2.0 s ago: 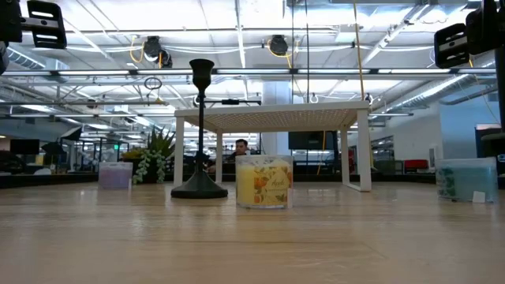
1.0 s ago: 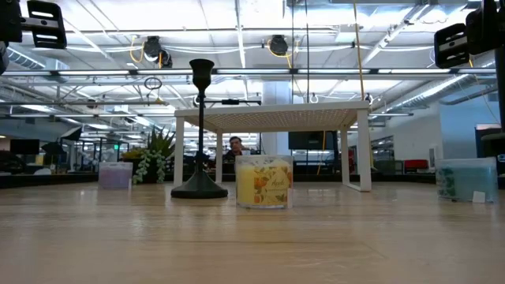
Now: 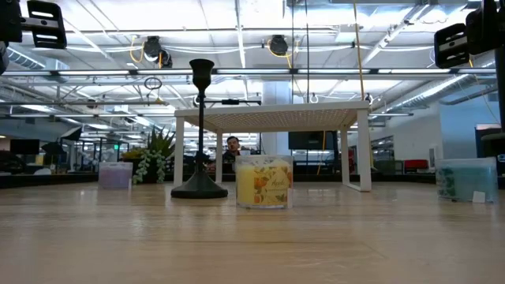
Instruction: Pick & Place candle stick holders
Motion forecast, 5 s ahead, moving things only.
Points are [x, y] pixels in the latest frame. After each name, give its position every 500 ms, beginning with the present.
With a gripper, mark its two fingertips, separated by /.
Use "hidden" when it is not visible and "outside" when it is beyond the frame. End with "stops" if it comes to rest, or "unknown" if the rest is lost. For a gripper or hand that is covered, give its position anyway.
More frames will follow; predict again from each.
black candlestick holder: [200, 129] [200, 129] [200, 129] [200, 129] [200, 129] [200, 129] [200, 129] [200, 129] [200, 129] [200, 129] [217, 93]
robot's left gripper: outside outside outside outside [107, 32]/[94, 22] [118, 41]/[109, 33] [134, 36]/[127, 27] [183, 65]/[178, 55] [203, 113]/[200, 103] [231, 102]/[229, 98] [243, 76]/[243, 75]
robot's right gripper: outside/[496, 18] outside/[496, 18] outside/[500, 16] outside/[501, 19] outside/[461, 14] [413, 41]/[406, 50] [399, 35]/[394, 44] [383, 50]/[380, 57] stops

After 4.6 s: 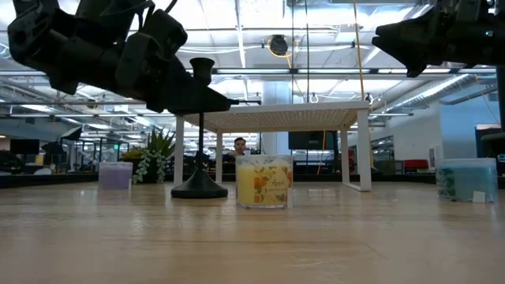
black candlestick holder: [200, 129] [222, 84] [245, 22] [234, 60] [232, 82] stops
robot's left gripper: [231, 103]/[230, 101] [252, 53]/[252, 52] [264, 8]/[265, 6] [246, 58]/[247, 57] [246, 80]/[247, 80] [242, 89]/[250, 84] [239, 88]/[249, 84] [220, 65]/[226, 59] [153, 52]/[146, 42] [56, 87]/[28, 69] outside
robot's right gripper: [383, 49]/[380, 57] [383, 50]/[380, 57] [383, 50]/[380, 57] [382, 50]/[379, 58] [382, 53]/[379, 60] [382, 53]/[379, 60] [382, 53]/[379, 60] [382, 55]/[379, 62] [412, 69]/[398, 79] [423, 66]/[406, 78] [421, 56]/[404, 68]

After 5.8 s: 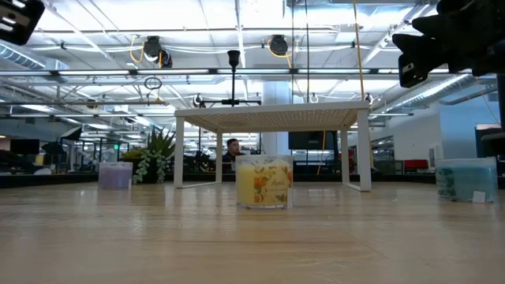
gold candlestick holder: hidden hidden [95, 23] [231, 9] [262, 34] [276, 65] [274, 67] [280, 67] stops
robot's left gripper: outside outside outside outside [265, 2]/[265, 1] [277, 47]/[279, 47] [273, 54]/[274, 53] [270, 57]/[277, 53] [272, 52]/[281, 49] [272, 20]/[279, 15] outside
robot's right gripper: [420, 45]/[403, 57] [420, 43]/[403, 55] [419, 36]/[402, 48] [418, 22]/[402, 34] [399, 38]/[388, 48] [398, 45]/[388, 54] [398, 46]/[388, 55] [399, 54]/[388, 60] [405, 66]/[394, 69] [454, 76]/[432, 83] outside

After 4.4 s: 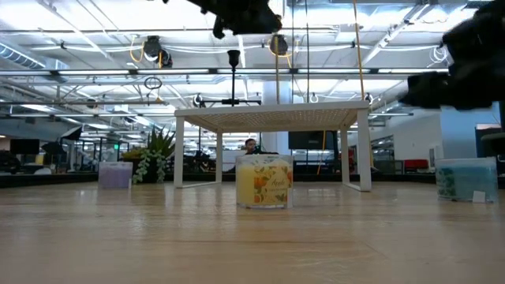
gold candlestick holder: hidden hidden hidden hidden hidden hidden [414, 34] [372, 47] [330, 60] [320, 64] [320, 64]
teal jar candle: [467, 180] [467, 180] [467, 180] [467, 180] [467, 180] [463, 180] [445, 179] stops
robot's left gripper: [273, 28]/[280, 24] outside outside outside outside outside outside outside outside outside [157, 46]/[161, 41]
robot's right gripper: [425, 97]/[410, 99] outside outside outside outside outside/[501, 30] outside [326, 14]/[326, 14] [315, 54]/[316, 54] [314, 54]/[317, 58] [316, 67]/[322, 73]

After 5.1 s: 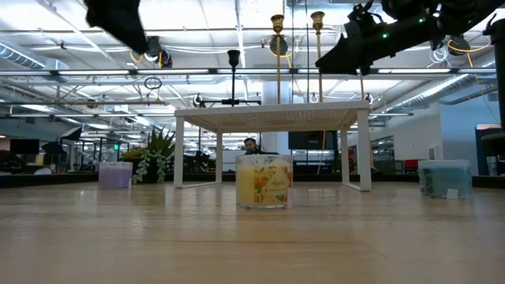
purple jar candle: [115, 175] [115, 175] [116, 175] [116, 175] [120, 171] [136, 125] [173, 64] [208, 71] [215, 90] [219, 101] [219, 101]
robot's left gripper: [145, 56]/[150, 53] [124, 133]/[135, 131] [131, 152]/[142, 150] [127, 170]/[138, 170] [133, 170]/[134, 170] [139, 129]/[140, 129] [193, 26]/[193, 26] [219, 80]/[219, 80] [222, 93]/[223, 92] [224, 92]/[228, 91] [232, 58]/[238, 50]
robot's right gripper: [320, 67]/[325, 73] [333, 52]/[337, 60] [333, 46]/[334, 55] [333, 47]/[335, 56] [333, 49]/[335, 58] [334, 51]/[336, 60] [334, 51]/[336, 60] [334, 51]/[336, 60] [334, 52]/[336, 60] [334, 52]/[336, 60] [336, 57]/[338, 65]

